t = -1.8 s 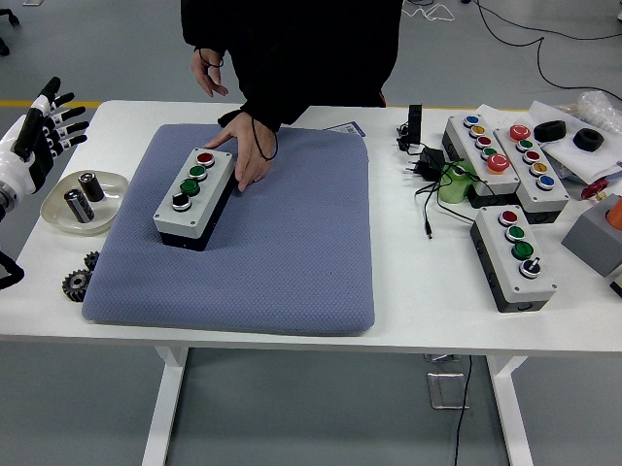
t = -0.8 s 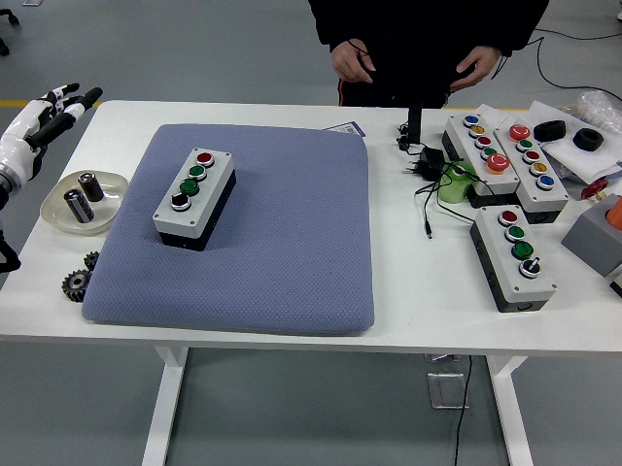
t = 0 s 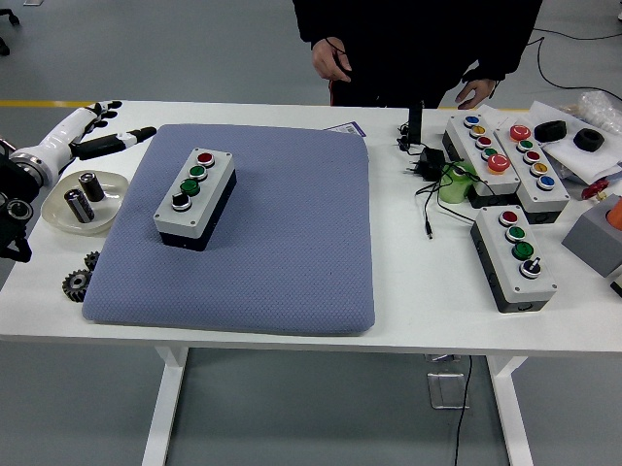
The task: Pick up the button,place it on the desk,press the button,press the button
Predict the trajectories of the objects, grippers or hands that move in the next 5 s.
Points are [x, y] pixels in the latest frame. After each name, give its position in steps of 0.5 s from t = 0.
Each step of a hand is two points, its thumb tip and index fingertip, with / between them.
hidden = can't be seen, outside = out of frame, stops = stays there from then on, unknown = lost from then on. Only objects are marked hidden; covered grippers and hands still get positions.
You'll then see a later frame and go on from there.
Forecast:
grey four-button control box: [194, 198] [194, 198] [194, 198] [194, 198] [194, 198] [194, 198] [190, 197] [181, 193] [197, 177] [221, 194] [235, 223]
white and black robot hand: [155, 130]/[121, 104] [172, 153]/[132, 118] [197, 180]/[154, 142] [224, 194]/[183, 160] [224, 198]/[180, 161] [225, 202]/[179, 163] [220, 207]/[177, 167] [198, 212]/[167, 165] [210, 196]/[189, 144] [223, 216]/[226, 159] [232, 247]/[252, 189]
human hand on the left: [350, 70]/[349, 81] [328, 80]/[328, 89] [341, 81]/[341, 90] [358, 74]/[357, 84] [362, 74]/[361, 84] [358, 76]/[357, 86] [347, 78]/[346, 88] [344, 77]/[343, 87] [347, 75]/[345, 85] [351, 77]/[349, 87] [355, 80]/[351, 90]
human hand on the right: [457, 101]/[460, 109] [434, 99]/[438, 108] [439, 101]/[442, 109] [453, 105]/[459, 111] [454, 101]/[458, 109] [451, 98]/[453, 108] [442, 100]/[445, 109] [438, 103]/[443, 110] [440, 101]/[443, 109] [444, 97]/[446, 107] [456, 96]/[456, 106]

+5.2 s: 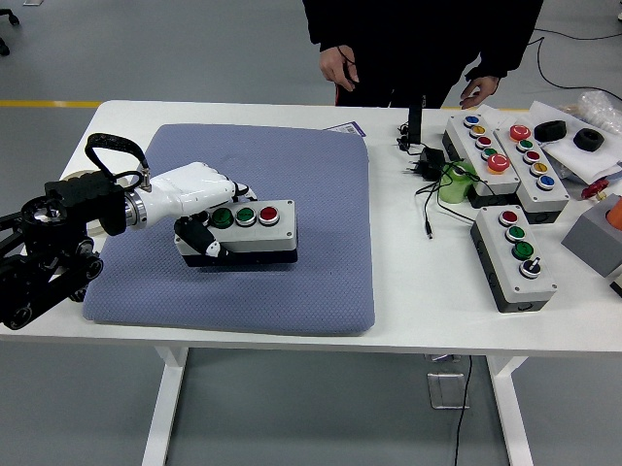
grey four-button control box: [237, 233] [237, 249] [232, 249] stops
white and black robot hand: [234, 256]/[256, 199] [231, 269]/[260, 217] [229, 270]/[252, 217] [232, 259]/[261, 194] [215, 223]/[246, 158] [197, 228]/[234, 187] [209, 243]/[243, 217] [213, 253]/[248, 224] [210, 260]/[244, 227] [211, 248]/[247, 216] [228, 254]/[264, 224]
human hand on the left: [357, 81]/[352, 90] [314, 53]/[306, 59] [303, 41]/[297, 48] [285, 32]/[278, 38] [288, 35]/[283, 40] [324, 40]/[321, 45] [375, 43]/[369, 50] [409, 35]/[399, 50] [429, 16]/[414, 44] [372, 54]/[363, 67] [346, 90]/[335, 98]
human hand on the right: [462, 97]/[462, 107] [470, 105]/[480, 109] [445, 82]/[447, 87] [411, 59]/[414, 66] [419, 52]/[420, 59] [465, 64]/[464, 69] [516, 71]/[512, 78] [532, 69]/[528, 79] [524, 77]/[525, 83] [503, 96]/[502, 103] [487, 104]/[492, 111]

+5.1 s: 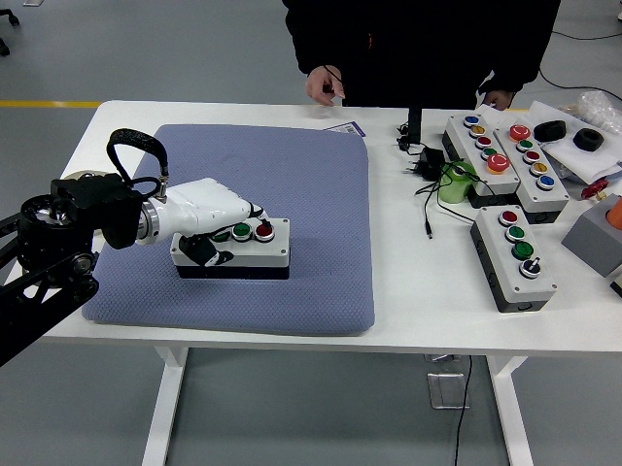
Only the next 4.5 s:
grey four-button control box: [230, 249] [230, 249] [229, 249] [228, 249] [227, 248] [228, 247] [228, 244] [194, 197] [171, 200] [169, 193]
white and black robot hand: [232, 256]/[268, 227] [232, 258]/[266, 227] [227, 262]/[262, 228] [224, 221]/[252, 176] [223, 158]/[238, 96] outside [21, 18]/[22, 3] [27, 9]/[26, 19] [35, 1]/[46, 11] [78, 3]/[72, 2]
human hand on the left: [343, 96]/[331, 105] [352, 109]/[342, 105] [360, 87]/[354, 91] [365, 71]/[360, 74] [331, 58]/[327, 61] [299, 60]/[297, 64] outside [242, 35]/[246, 39] [235, 23]/[239, 27] [227, 29]/[232, 32]
human hand on the right: [484, 105]/[491, 112] [495, 108]/[502, 113] [534, 103]/[539, 109] [525, 105]/[535, 111] [459, 73]/[466, 85] [370, 69]/[362, 96] [293, 183]/[287, 227] [222, 150]/[236, 184] [185, 148]/[205, 185] [177, 143]/[202, 179]

